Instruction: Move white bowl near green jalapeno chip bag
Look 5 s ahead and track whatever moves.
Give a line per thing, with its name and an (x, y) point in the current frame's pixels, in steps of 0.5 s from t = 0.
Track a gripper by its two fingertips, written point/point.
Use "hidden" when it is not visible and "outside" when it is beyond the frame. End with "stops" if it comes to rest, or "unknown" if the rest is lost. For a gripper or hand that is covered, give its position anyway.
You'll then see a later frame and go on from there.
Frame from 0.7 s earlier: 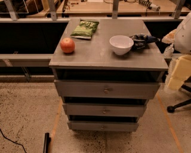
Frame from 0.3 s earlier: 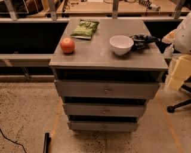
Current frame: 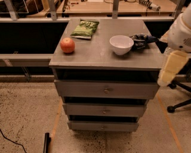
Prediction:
white bowl: (121, 45) (121, 45) (121, 45) (121, 45) (121, 45) (121, 45) (121, 45) (121, 45) (120, 45) (116, 45) (109, 42)
robot gripper with yellow fingers: (162, 83)/(160, 40) (152, 73)/(157, 39) (148, 69)/(155, 39) (143, 68)/(151, 38) (135, 63)/(144, 35) (129, 62)/(136, 36) (122, 61)/(129, 37) (117, 59)/(122, 41) (115, 55)/(118, 46) (113, 50)/(114, 45) (108, 47)/(108, 41)

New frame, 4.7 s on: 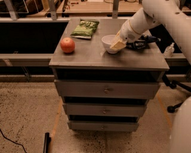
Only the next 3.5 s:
white bowl: (113, 44) (107, 41) (101, 38) (97, 35) stops
robot gripper with yellow fingers: (111, 48)/(112, 43) (106, 46)/(106, 40) (101, 43)/(101, 38) (97, 41)/(97, 35) (96, 39)/(97, 34) (98, 45)/(97, 26) (107, 42)/(108, 13) (115, 36)/(118, 2)

